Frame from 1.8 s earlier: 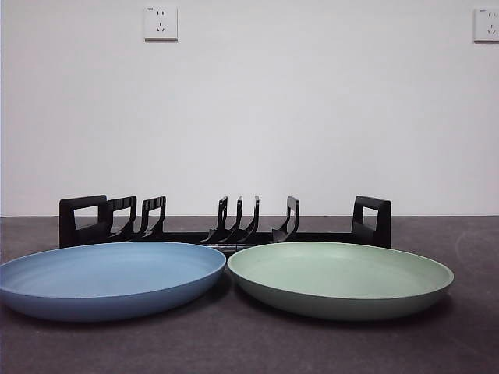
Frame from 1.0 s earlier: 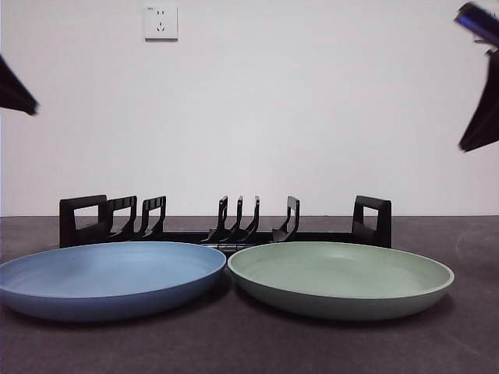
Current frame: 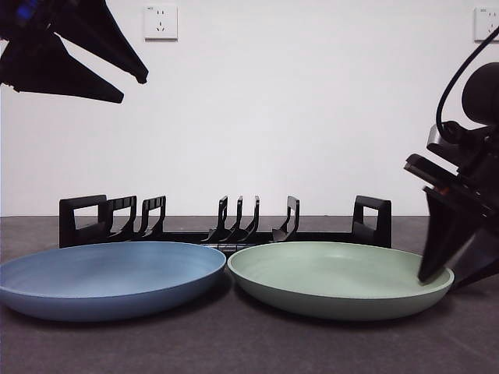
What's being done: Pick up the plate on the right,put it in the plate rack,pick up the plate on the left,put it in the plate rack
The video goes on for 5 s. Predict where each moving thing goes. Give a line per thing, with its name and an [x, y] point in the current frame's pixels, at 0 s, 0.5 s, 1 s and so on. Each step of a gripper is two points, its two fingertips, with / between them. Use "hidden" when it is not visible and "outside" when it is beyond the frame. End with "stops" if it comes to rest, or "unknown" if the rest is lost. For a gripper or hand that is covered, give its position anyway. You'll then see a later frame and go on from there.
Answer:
green plate: [341, 280] [354, 279] [338, 224] [303, 184] [278, 156] [276, 167] [221, 175] [191, 99] [153, 71] [139, 110] [135, 154]
left gripper: [145, 78]/[121, 98] [161, 84]/[140, 102] [202, 102]/[189, 111] [179, 121]/[166, 150] [165, 128]/[150, 173] [170, 162]/[163, 208] [170, 172]/[167, 202] [187, 88]/[178, 91] [160, 44]/[147, 39] [143, 76]/[131, 74] [142, 123]/[130, 121]
right gripper: [422, 279]/[449, 289] [435, 269]/[447, 273] [421, 217]/[432, 220] [392, 173]/[404, 177] [379, 153]/[394, 161] [375, 146]/[392, 158] [351, 135]/[368, 162] [375, 35]/[412, 58] [385, 0]/[429, 24] [387, 4]/[432, 31] [388, 8]/[434, 35]

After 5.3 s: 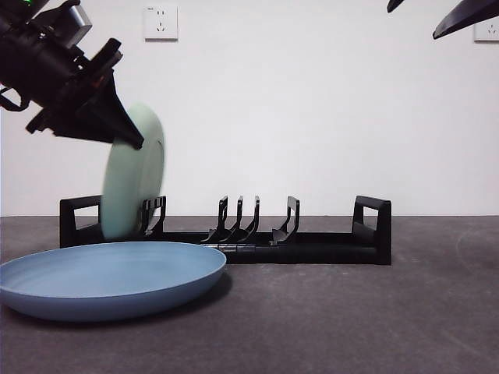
blue plate: [111, 280] [111, 280] [111, 280] [112, 278] [125, 254] [185, 189] [254, 113] [269, 80] [280, 81] [284, 76] [291, 66]
left gripper: [140, 145]/[129, 143] [124, 51]/[97, 72] outside outside outside outside outside [252, 109]/[260, 67] [279, 88]/[278, 68] [310, 51]/[300, 44] [306, 11]/[295, 11]
right gripper: [389, 10]/[434, 37] [314, 53]/[354, 96] [234, 228]/[275, 248] [217, 256]/[243, 272] [229, 256]/[241, 263] [288, 192]/[297, 196] [352, 118]/[364, 125] [372, 78]/[386, 89] [382, 64]/[398, 74] outside outside

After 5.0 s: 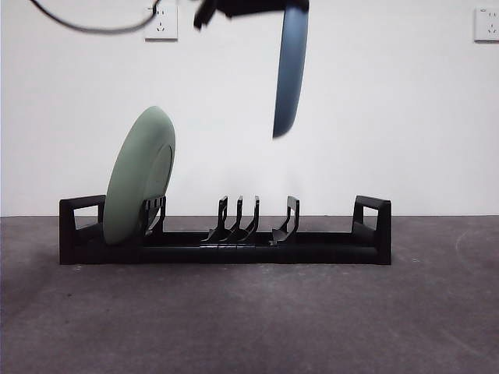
blue plate: [291, 63] [288, 124] [283, 166] [278, 175] [291, 180] stops
left gripper: [306, 8]/[296, 9] [304, 80]/[293, 81] [302, 125]/[291, 125] [296, 146]/[285, 146] [318, 106]/[285, 136] [262, 20]/[256, 30] outside outside outside outside outside
right gripper: outside outside [452, 0]/[489, 2] outside outside outside outside [458, 55]/[462, 60] [485, 79]/[488, 87] stops

